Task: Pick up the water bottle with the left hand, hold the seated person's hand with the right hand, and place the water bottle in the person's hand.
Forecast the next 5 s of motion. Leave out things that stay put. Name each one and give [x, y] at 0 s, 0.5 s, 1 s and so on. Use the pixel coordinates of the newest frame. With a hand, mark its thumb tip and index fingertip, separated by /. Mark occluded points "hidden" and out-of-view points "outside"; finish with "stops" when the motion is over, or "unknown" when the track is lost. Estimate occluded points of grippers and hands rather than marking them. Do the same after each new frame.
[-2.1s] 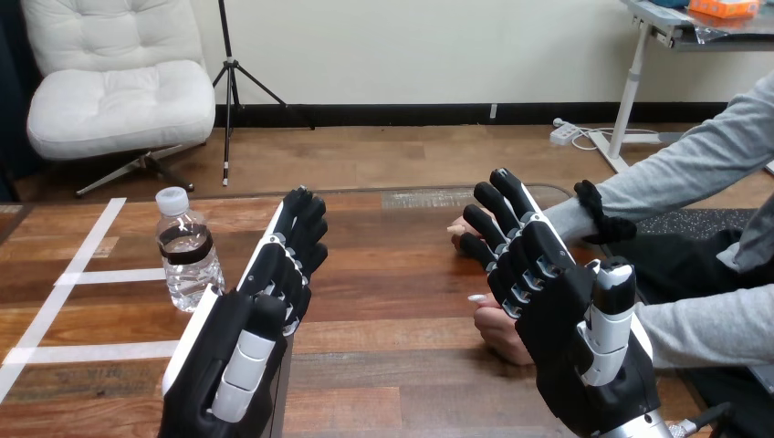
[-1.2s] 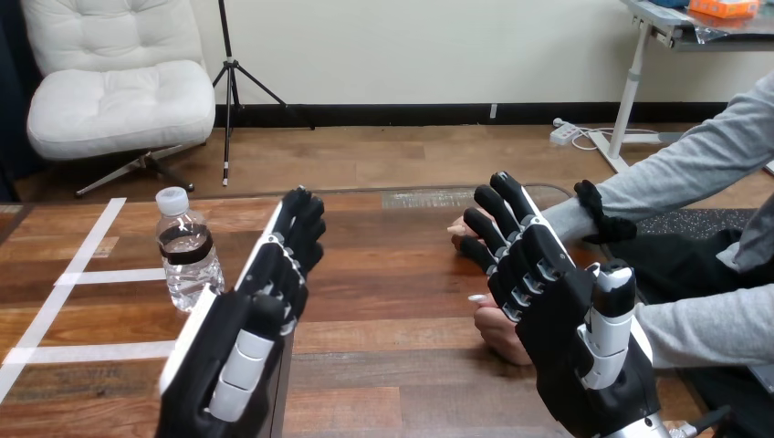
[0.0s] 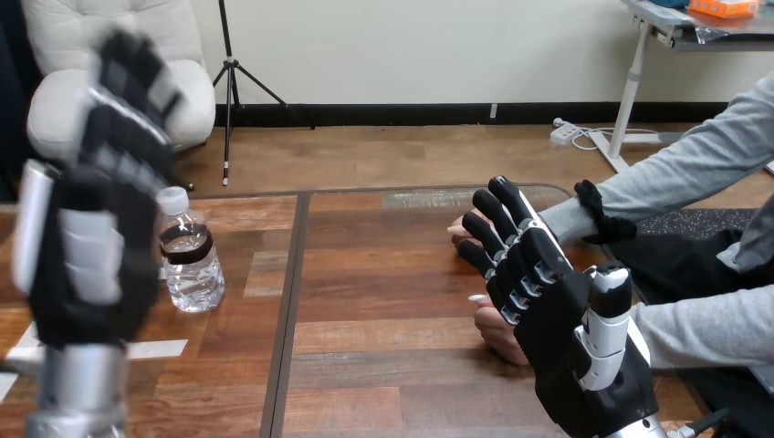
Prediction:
left robot hand: [88, 179]/[114, 34] [10, 151]/[17, 0] [0, 173]/[0, 6] [2, 185]/[0, 39] [25, 186]/[6, 72] [53, 185]/[14, 105] [99, 196]/[18, 111] [144, 207]/[21, 117] [171, 216]/[36, 125] [186, 224]/[60, 133] [201, 232]/[84, 141]

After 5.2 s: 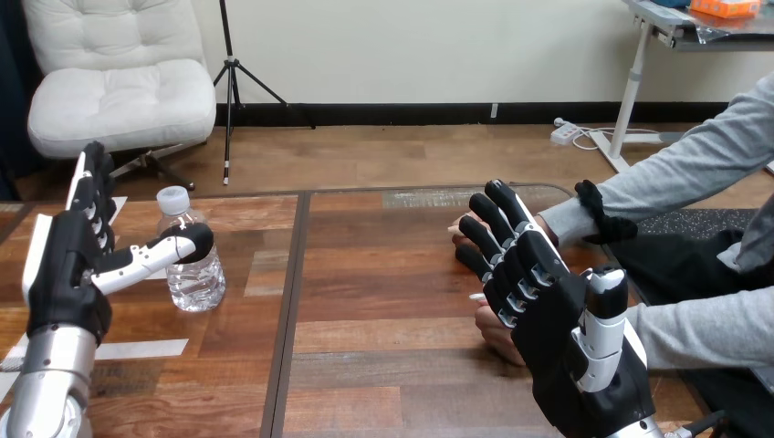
left robot hand: [207, 235]/[93, 144] [214, 235]/[106, 151] [220, 236]/[116, 158] [221, 235]/[117, 161] [222, 234]/[118, 165] [224, 240]/[118, 172] [221, 246]/[115, 186] [218, 242]/[111, 197] [222, 235]/[115, 195] [227, 228]/[121, 189] [237, 225]/[136, 189]

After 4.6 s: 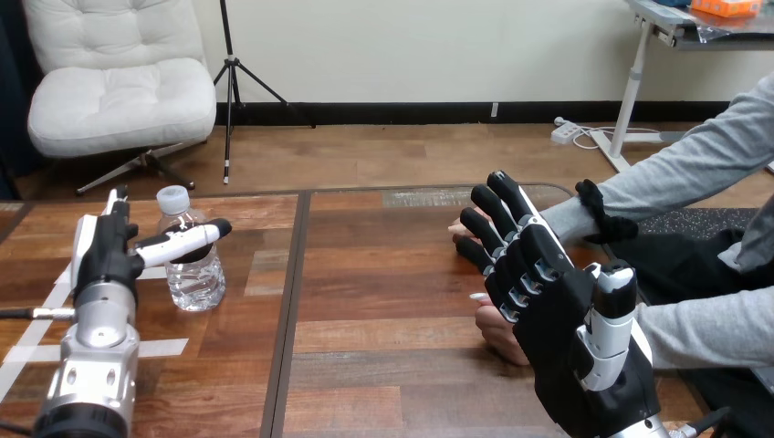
clear water bottle: [189, 255] [189, 255] [189, 255] [192, 252] [199, 251] [207, 253] [216, 255] [220, 256] stops
left robot hand: [229, 226]/[122, 188] [239, 225]/[140, 190] [249, 224]/[156, 190] [256, 220]/[170, 183] [260, 224]/[179, 183] [258, 236]/[186, 194] [256, 248]/[192, 206] [250, 244]/[194, 206] [243, 235]/[194, 204] [236, 227]/[195, 202] [233, 223]/[194, 200]

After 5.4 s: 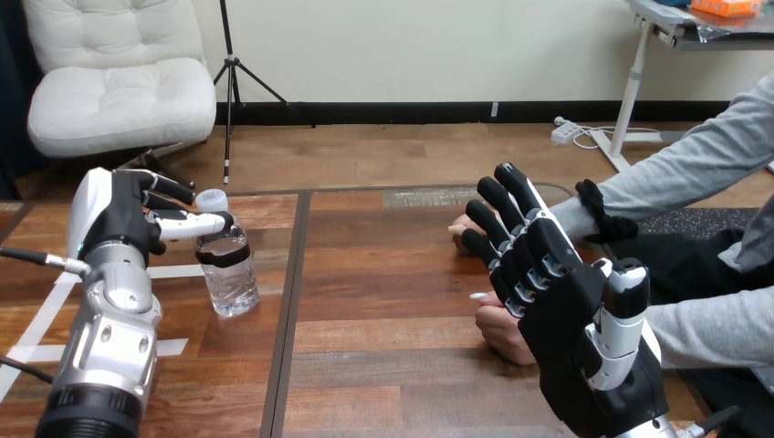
left robot hand: [231, 221]/[193, 197] [243, 234]/[198, 200] [255, 247]/[203, 202] [264, 244]/[207, 193] [272, 242]/[211, 186] [275, 239]/[210, 184] [276, 232]/[209, 183] [277, 236]/[206, 194] [277, 241]/[207, 204] [277, 241]/[211, 207] [275, 241]/[216, 211]

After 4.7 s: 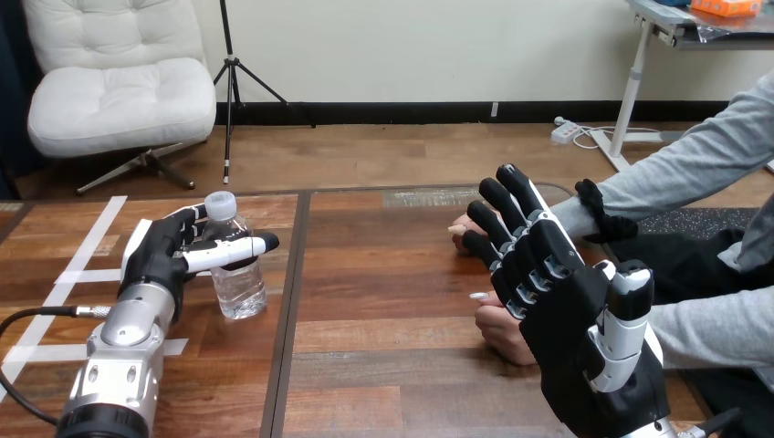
clear water bottle: [233, 260] [239, 265] [242, 271] [242, 273] [241, 273] [236, 272] [230, 269] [221, 265] [217, 258] [214, 251] [212, 246]
left robot hand: [277, 241]/[213, 208] [273, 237]/[218, 211] [271, 232]/[221, 211] [273, 231]/[223, 213] [273, 232]/[224, 213] [270, 233]/[219, 212] [265, 231]/[214, 207] [256, 232]/[206, 205] [252, 226]/[200, 196] [247, 220]/[194, 189] [246, 215]/[191, 182]
right robot hand: [634, 266]/[504, 167] [634, 267]/[504, 167] [634, 267]/[504, 168] [634, 267]/[504, 168] [634, 267]/[504, 168] [634, 267]/[504, 168] [634, 267]/[504, 168] [629, 267]/[503, 169] [597, 276]/[495, 181] [573, 269]/[491, 186] [562, 257]/[501, 185]

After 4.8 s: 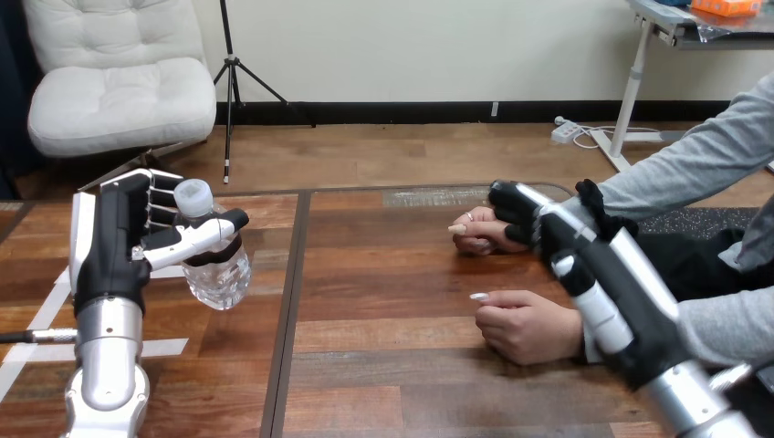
clear water bottle: [212, 249] [214, 242] [216, 234] [218, 226] stops
left robot hand: [246, 218]/[191, 185] [247, 210]/[192, 176] [249, 202]/[193, 167] [250, 195]/[193, 159] [251, 193]/[193, 156] [251, 192]/[193, 154] [250, 190]/[192, 151] [248, 188]/[190, 150] stops
right robot hand: [560, 258]/[493, 186] [566, 255]/[513, 182] [573, 252]/[532, 178] [579, 249]/[551, 174] [573, 269]/[556, 192] [565, 289]/[560, 211] [558, 315]/[558, 229] [561, 342]/[552, 250] [563, 370]/[547, 272] [571, 376]/[547, 275] [580, 376]/[549, 275]

